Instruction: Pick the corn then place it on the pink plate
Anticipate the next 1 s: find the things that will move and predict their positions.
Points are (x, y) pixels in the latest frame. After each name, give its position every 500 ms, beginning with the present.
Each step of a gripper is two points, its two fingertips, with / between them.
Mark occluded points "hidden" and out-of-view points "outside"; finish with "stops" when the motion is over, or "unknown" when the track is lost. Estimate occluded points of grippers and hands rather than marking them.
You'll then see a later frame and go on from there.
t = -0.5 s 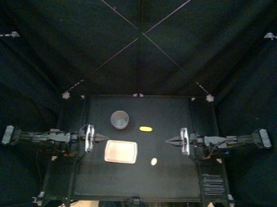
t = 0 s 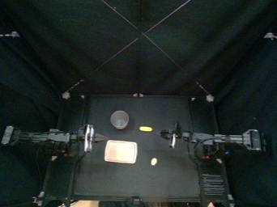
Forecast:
right gripper: (156, 134)/(156, 133) (148, 133)/(147, 125) (142, 132)/(139, 125)

